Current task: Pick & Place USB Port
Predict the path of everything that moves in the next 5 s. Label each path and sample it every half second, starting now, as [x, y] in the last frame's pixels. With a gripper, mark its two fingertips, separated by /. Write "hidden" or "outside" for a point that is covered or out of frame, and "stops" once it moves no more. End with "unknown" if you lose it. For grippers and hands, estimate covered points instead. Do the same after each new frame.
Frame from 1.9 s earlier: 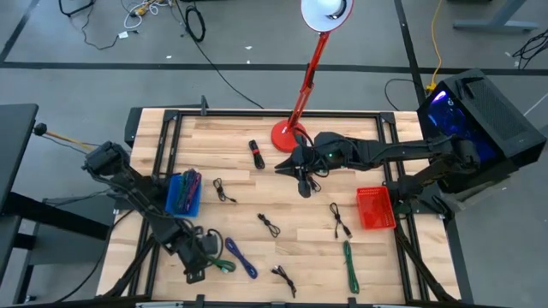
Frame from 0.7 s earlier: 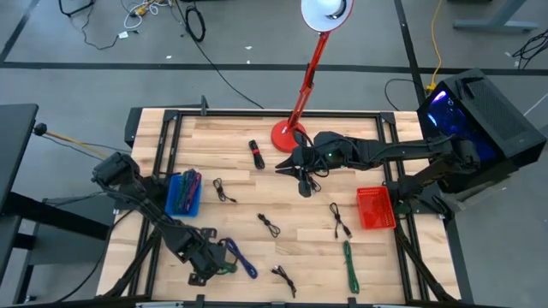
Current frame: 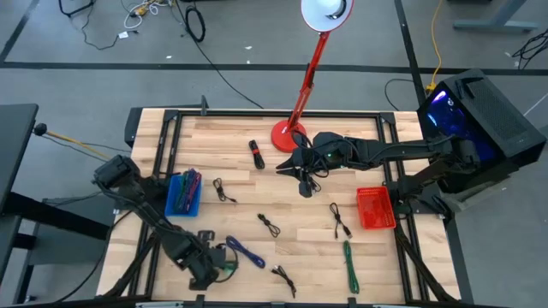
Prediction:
green coiled cable: [217, 264] [204, 219] [185, 190] [185, 185] [184, 185] [184, 187] stops
robot's left gripper: [211, 264]/[211, 265] [203, 220]/[204, 221] [184, 195]/[184, 195] [186, 186]/[186, 186] [184, 191]/[185, 191] [185, 192]/[186, 192] [180, 191]/[186, 193] [194, 186]/[201, 191] [239, 223]/[239, 233] [241, 239]/[238, 248] [243, 242]/[240, 251]

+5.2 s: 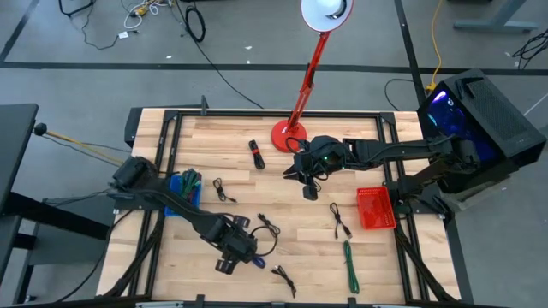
blue coiled cable: [245, 252] [246, 251] [245, 240] [227, 199] [195, 186] [193, 186] [192, 187] [191, 188] [190, 190] stops
robot's left gripper: [242, 245]/[239, 254] [243, 244]/[241, 251] [241, 243]/[241, 244] [223, 200]/[223, 200] [191, 193]/[192, 193] [190, 191]/[190, 192] [187, 192]/[188, 192] [187, 197]/[188, 197] [183, 198]/[186, 199] [180, 196]/[188, 198] [189, 189]/[198, 193]

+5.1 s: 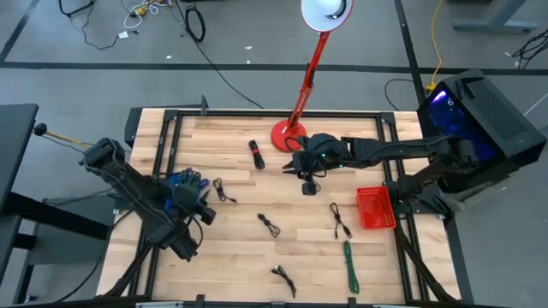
thin black USB cable: [222, 191] hidden hidden hidden hidden hidden hidden [260, 158] [264, 151] [269, 150] [275, 153]
robot's left gripper: [200, 184]/[209, 189] [216, 180]/[219, 189] [221, 180]/[218, 187] [222, 191]/[217, 197] [220, 187]/[216, 193] [222, 190]/[218, 196] [241, 192]/[240, 193] [255, 156]/[255, 157] [263, 150]/[263, 151] [270, 151]/[271, 153] [277, 156]/[277, 158]
robot's right gripper: [284, 171]/[283, 168] [274, 170]/[274, 166] [270, 185]/[269, 180] [270, 187]/[269, 183] [269, 187]/[269, 183] [270, 187]/[269, 183] [269, 181]/[268, 177] [282, 157]/[283, 152] [279, 151]/[280, 146] [273, 153]/[273, 147] [272, 154]/[272, 149]

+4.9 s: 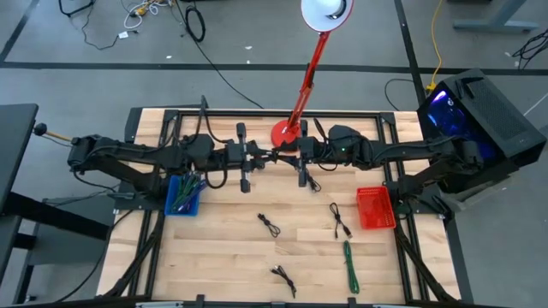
thin black USB cable: [275, 153] [276, 153] [277, 150] [293, 143] [338, 172] [366, 196] [374, 204] [375, 209] [374, 213] stops
robot's left gripper: [277, 156]/[277, 157] [277, 157]/[277, 158] [275, 150]/[276, 151] [269, 139]/[272, 147] [251, 147]/[253, 155] [248, 159]/[249, 167] [248, 166]/[249, 174] [247, 166]/[249, 174] [246, 154]/[248, 162] [251, 147]/[256, 150] [254, 150]/[260, 151]
robot's right gripper: [272, 154]/[272, 149] [273, 151]/[273, 151] [277, 148]/[277, 148] [301, 142]/[301, 142] [353, 176]/[353, 176] [375, 201]/[375, 201] [387, 212]/[387, 212] [386, 213]/[389, 211] [374, 204]/[379, 199] [333, 177]/[336, 171] [325, 180]/[328, 174]

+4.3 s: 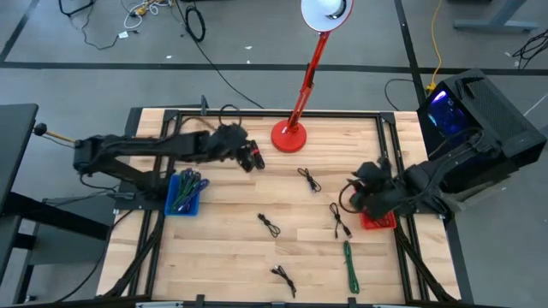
black cable with red strap: [257, 155] [257, 155] [257, 155] [258, 153] [261, 149] [267, 153] [273, 181] [287, 188] [291, 190] [292, 193] [289, 196]
robot's left gripper: [251, 143]/[255, 148] [250, 149]/[256, 150] [254, 150]/[260, 150] [252, 157]/[260, 157] [253, 162]/[256, 162] [268, 156]/[270, 158] [272, 189]/[274, 193] [286, 194]/[287, 199] [293, 198]/[294, 203] [292, 202]/[293, 207] [296, 203]/[297, 208]
robot's right gripper: [347, 180]/[351, 174] [328, 178]/[330, 171] [323, 182]/[326, 175] [322, 182]/[325, 175] [322, 184]/[324, 177] [315, 185]/[318, 178] [305, 189]/[306, 181] [296, 198]/[296, 190] [296, 197]/[295, 189] [295, 195]/[295, 187] [291, 193]/[291, 192]

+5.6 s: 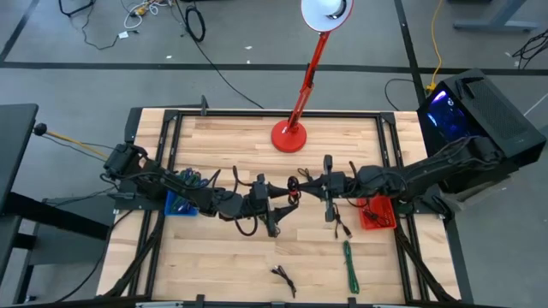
black cable with red strap: [294, 192] [326, 186] [356, 187] [364, 195] [367, 200] [367, 202] stops
robot's left gripper: [294, 194]/[297, 208] [270, 176]/[276, 190] [248, 176]/[253, 190] [240, 189]/[245, 203] [239, 191]/[244, 205] [238, 195]/[242, 209] stops
robot's right gripper: [298, 186]/[298, 186] [329, 183]/[329, 183] [357, 186]/[357, 186] [367, 193]/[367, 193] [370, 202]/[370, 202] [369, 203]/[370, 202] [364, 200]/[368, 194] [346, 209]/[349, 202] [337, 207]/[341, 200] [334, 208]/[338, 201] [336, 201]/[336, 201]

